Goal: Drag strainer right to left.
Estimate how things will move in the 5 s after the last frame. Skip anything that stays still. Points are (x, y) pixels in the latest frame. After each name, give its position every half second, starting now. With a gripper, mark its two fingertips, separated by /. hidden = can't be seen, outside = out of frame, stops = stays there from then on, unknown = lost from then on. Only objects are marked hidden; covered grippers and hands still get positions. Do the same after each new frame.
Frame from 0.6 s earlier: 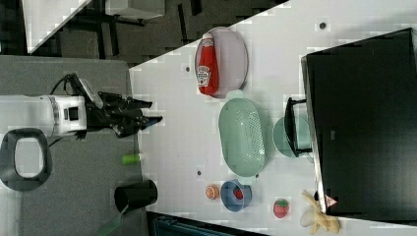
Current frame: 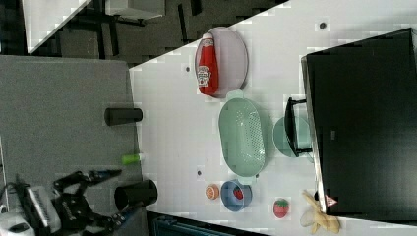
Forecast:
light green oval strainer: (243, 137) (243, 137) (243, 137) (243, 137) (244, 140) (236, 141) (225, 142) (214, 143) (206, 143) (196, 142) (187, 141)
black robot gripper: (121, 171)/(139, 206) (160, 153)/(175, 186) (200, 135)/(210, 165) (239, 117)/(245, 145) (246, 127)/(250, 152) (239, 131)/(243, 155) (227, 133)/(230, 156) (214, 134)/(217, 157) (204, 133)/(206, 155) (194, 130)/(198, 152) (186, 130)/(191, 151)

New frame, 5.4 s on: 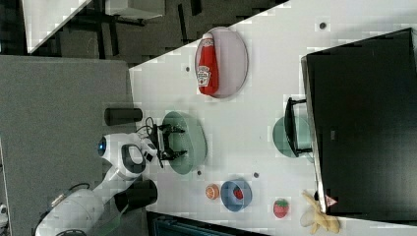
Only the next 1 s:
light green oval strainer: (184, 142) (179, 142) (176, 144)

